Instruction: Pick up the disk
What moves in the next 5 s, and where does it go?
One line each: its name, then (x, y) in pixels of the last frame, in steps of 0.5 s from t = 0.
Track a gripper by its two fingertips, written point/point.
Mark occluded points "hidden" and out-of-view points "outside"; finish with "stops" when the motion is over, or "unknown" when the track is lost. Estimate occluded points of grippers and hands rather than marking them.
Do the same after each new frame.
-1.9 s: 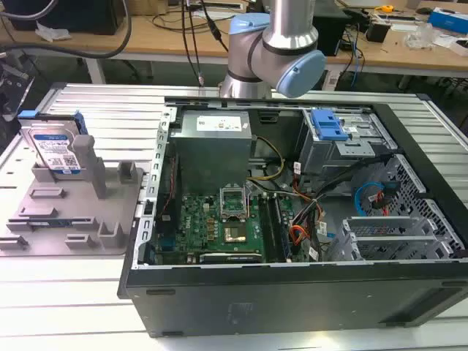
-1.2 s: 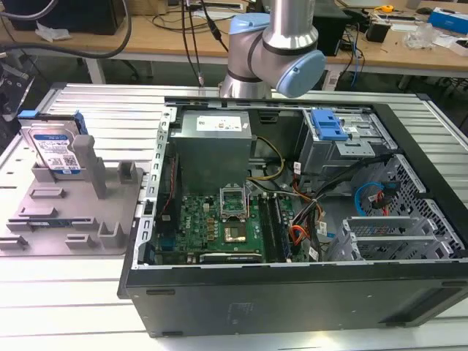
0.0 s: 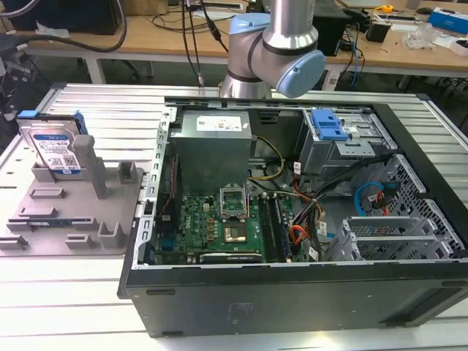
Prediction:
gripper: (14, 135)/(30, 117) (16, 134)/(30, 117) (21, 133)/(32, 117) (29, 130)/(34, 116) (29, 130)/(34, 116) (28, 130)/(33, 116) (26, 130)/(33, 116) (25, 130)/(32, 116) stops

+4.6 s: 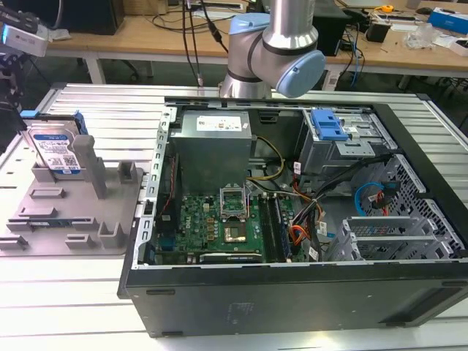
gripper: (21, 130)/(31, 116) (22, 129)/(31, 116) (22, 128)/(31, 116) (23, 127)/(31, 116) (26, 121)/(34, 115) (18, 127)/(30, 115) (18, 125)/(31, 114) (24, 117)/(36, 113) (25, 115)/(37, 111) (24, 114)/(36, 111) (20, 115)/(33, 112)

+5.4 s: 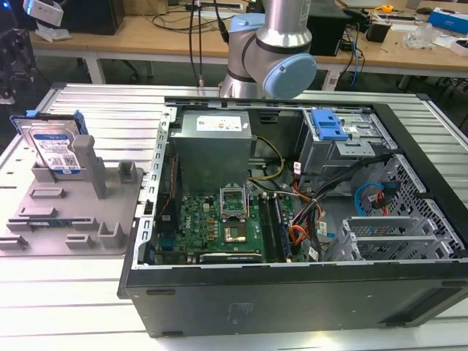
gripper: (20, 116)/(33, 113) (20, 116)/(33, 113) (20, 118)/(33, 114) (21, 120)/(33, 114) (22, 123)/(33, 114) (23, 126)/(33, 115) (25, 129)/(34, 115) (26, 131)/(35, 116) (26, 132)/(35, 116) stops

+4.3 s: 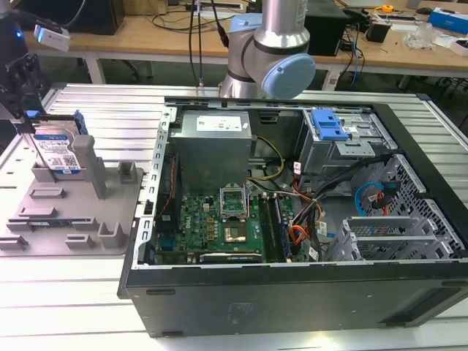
gripper: (27, 133)/(35, 116) (27, 134)/(35, 117) (28, 135)/(36, 117) (28, 136)/(36, 118) (29, 137)/(36, 118) (29, 138)/(36, 119) (30, 139)/(36, 119) (31, 139)/(36, 121) (32, 139)/(36, 124) stops

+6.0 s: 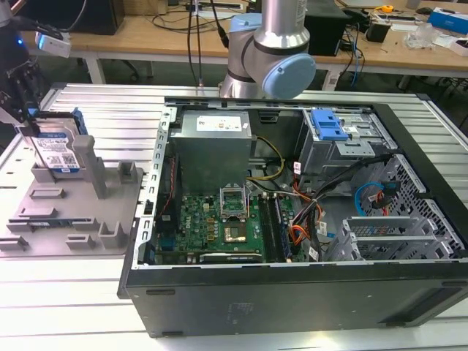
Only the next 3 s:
hard disk in blue caddy: (55, 143) (52, 137) (49, 132) (44, 121) (38, 106) (32, 90) (26, 75)
gripper: (31, 136)/(34, 125) (28, 130)/(31, 119) (25, 124)/(28, 113) outside outside outside outside

